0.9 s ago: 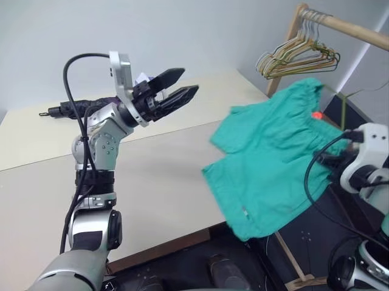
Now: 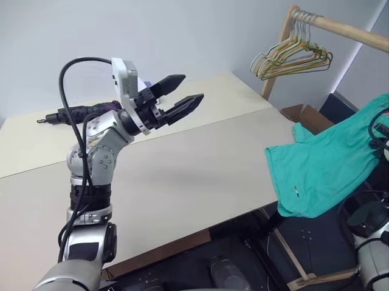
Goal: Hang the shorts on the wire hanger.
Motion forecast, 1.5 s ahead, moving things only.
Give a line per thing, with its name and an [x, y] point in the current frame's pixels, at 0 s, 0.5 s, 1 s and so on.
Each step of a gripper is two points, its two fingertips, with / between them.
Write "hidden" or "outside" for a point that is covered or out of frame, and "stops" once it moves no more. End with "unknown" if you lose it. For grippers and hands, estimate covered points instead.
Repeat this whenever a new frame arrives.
teal shorts: [330, 162] [330, 168] [332, 174] [339, 181]
left gripper: [186, 76]/[204, 95] [177, 85]/[195, 103] [164, 100]/[183, 119] [144, 131]/[162, 153]
right gripper: [371, 144]/[375, 139] [351, 154]/[371, 142] [317, 157]/[347, 140] [241, 127]/[263, 106]

